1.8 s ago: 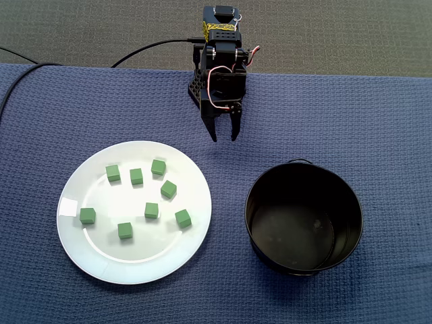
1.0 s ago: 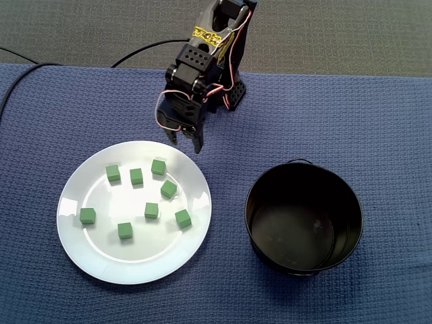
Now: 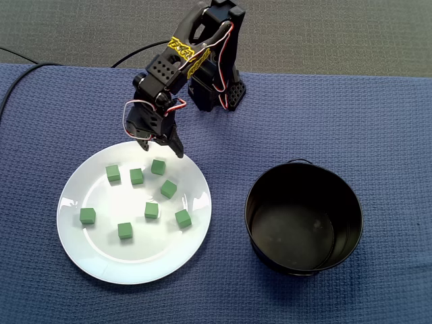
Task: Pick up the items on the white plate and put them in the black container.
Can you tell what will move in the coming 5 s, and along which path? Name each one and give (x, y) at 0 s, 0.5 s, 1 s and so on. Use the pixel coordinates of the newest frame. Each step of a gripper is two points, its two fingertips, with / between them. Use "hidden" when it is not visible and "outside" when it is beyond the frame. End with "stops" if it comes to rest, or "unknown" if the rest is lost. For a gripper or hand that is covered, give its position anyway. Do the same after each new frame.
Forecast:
green cube: (158, 167) (158, 167) (158, 167) (153, 164) (162, 151) (235, 142) (293, 178) (302, 216) (302, 225) stops
gripper: (145, 153)/(166, 162) (141, 165)/(163, 174) (140, 170)/(160, 178) (140, 172)/(142, 172) (146, 153)/(148, 154) (210, 138)/(212, 139) (307, 196)/(310, 195) (290, 221)/(297, 221) (261, 178)/(286, 178) (175, 173)/(191, 185) (158, 183)/(170, 197)

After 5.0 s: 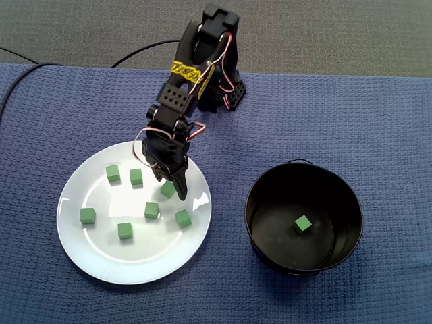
green cube: (168, 189) (168, 189) (163, 185) (157, 177) (217, 130) (275, 173) (290, 213) (280, 217) stops
gripper: (158, 183)/(170, 197) (156, 184)/(167, 197) (155, 187)/(156, 189) (152, 182)/(153, 184) (193, 138)/(196, 139) (301, 186)/(304, 185) (291, 214)/(296, 213) (263, 212)/(285, 210) (195, 221)/(209, 222) (180, 208)/(196, 207) (176, 217)/(197, 217)

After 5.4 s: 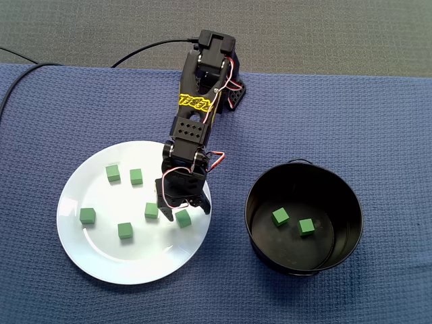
green cube: (183, 218) (183, 218) (179, 220) (168, 214) (189, 182) (330, 176) (310, 218) (283, 234) (275, 238) stops
gripper: (172, 224)/(196, 224) (170, 227)/(188, 227) (167, 226)/(180, 226) (166, 225)/(168, 225) (162, 192)/(164, 192) (350, 170)/(353, 168) (313, 221)/(319, 219) (290, 220)/(308, 215) (149, 180)/(189, 196) (122, 138)/(132, 170) (134, 149)/(139, 179)

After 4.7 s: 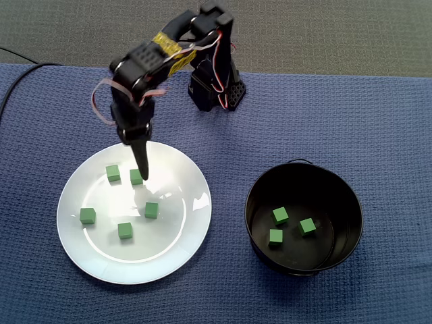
green cube: (136, 176) (136, 176) (136, 176) (136, 176) (136, 174) (195, 156) (254, 137) (270, 165) (285, 193) (294, 210) (294, 210)
gripper: (129, 143)/(135, 176) (137, 151)/(142, 177) (131, 157)/(132, 175) (132, 166)/(133, 177) (132, 169)/(133, 171) (95, 148)/(95, 150) (232, 139)/(235, 139) (303, 197)/(305, 196) (298, 204)/(319, 199) (227, 176)/(260, 180) (133, 148)/(161, 154)

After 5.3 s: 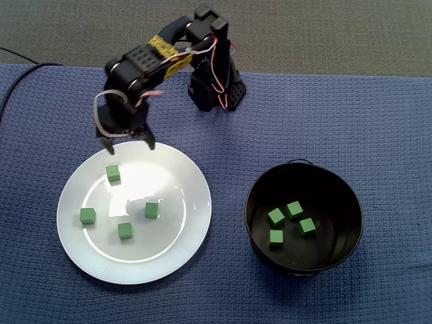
green cube: (113, 173) (113, 173) (113, 173) (114, 173) (113, 173) (105, 176) (118, 163) (162, 169) (216, 194) (271, 219) (293, 229)
gripper: (112, 157)/(139, 159) (91, 165)/(120, 167) (92, 177)/(124, 181) (105, 181)/(132, 183) (104, 182)/(114, 183) (100, 183)/(102, 183) (64, 170)/(65, 172) (267, 150)/(270, 149) (307, 206)/(310, 205) (281, 212)/(289, 210) (246, 174)/(264, 175)

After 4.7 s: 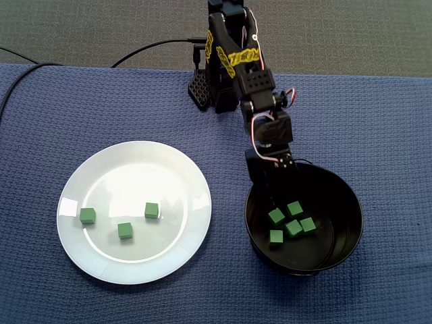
green cube: (151, 210) (151, 210) (151, 210) (151, 210) (151, 210) (151, 210) (146, 209) (142, 207) (212, 160) (286, 160) (334, 201)
gripper: (276, 210)/(294, 208) (207, 150)/(225, 152) (149, 181)/(179, 193) (139, 198)/(168, 211) (134, 208)/(162, 222) (134, 213)/(159, 225) (135, 213)/(143, 217) (137, 209)/(139, 210) (105, 175)/(107, 177) (319, 151)/(322, 150) (318, 220)/(321, 219)

